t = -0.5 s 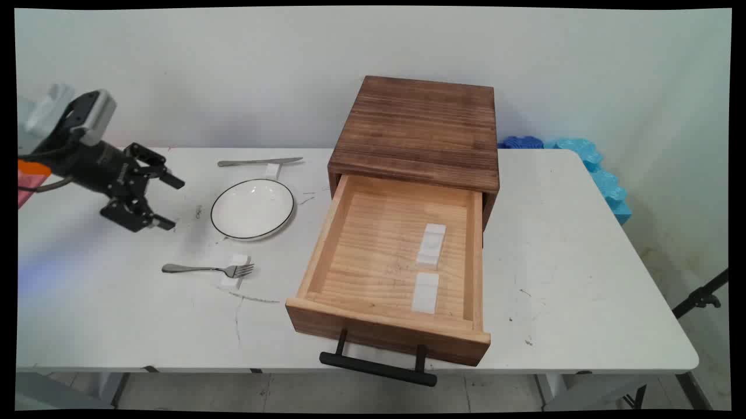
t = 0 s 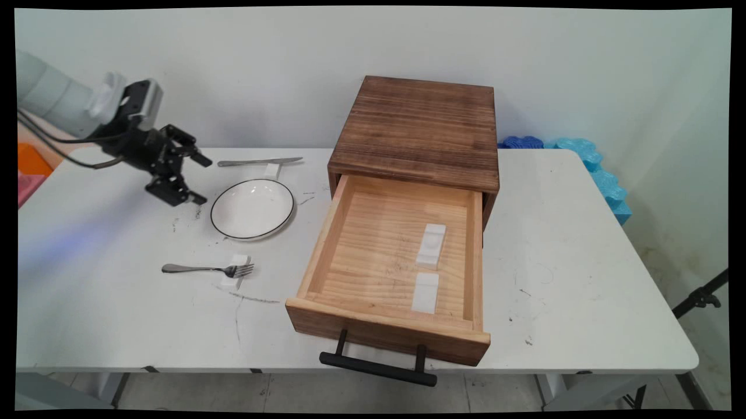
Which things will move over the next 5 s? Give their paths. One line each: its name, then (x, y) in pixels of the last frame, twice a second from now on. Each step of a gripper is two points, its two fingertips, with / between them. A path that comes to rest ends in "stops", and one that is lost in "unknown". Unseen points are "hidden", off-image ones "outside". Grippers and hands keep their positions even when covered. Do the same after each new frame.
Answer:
silver table knife: (260, 162) (260, 162) (260, 162) (260, 162) (260, 162) (260, 162) (259, 162) (258, 160) (257, 150) (251, 141) (244, 136)
black robot gripper: (205, 201)/(211, 164) (220, 187)/(225, 151) (236, 172)/(240, 139) (248, 163)/(252, 133) (253, 167)/(256, 139) (256, 170)/(260, 144) (257, 168)/(260, 152) (258, 165)/(260, 158) (257, 155)/(259, 148) (251, 146)/(253, 139) (244, 142)/(246, 135)

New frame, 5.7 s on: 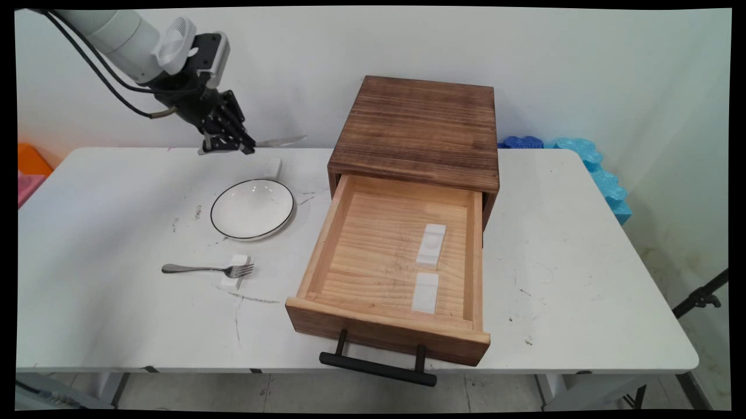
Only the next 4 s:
silver table knife: (253, 144) (291, 160) (346, 174) (371, 188) (392, 203) (412, 218) (417, 229) (417, 235) (413, 237)
black robot gripper: (251, 151)/(254, 143) (288, 167)/(291, 157) (341, 181)/(344, 172) (367, 195)/(369, 186) (388, 209)/(390, 201) (409, 224)/(411, 216) (416, 234)/(417, 226) (417, 243)/(420, 232) (416, 250)/(422, 234)

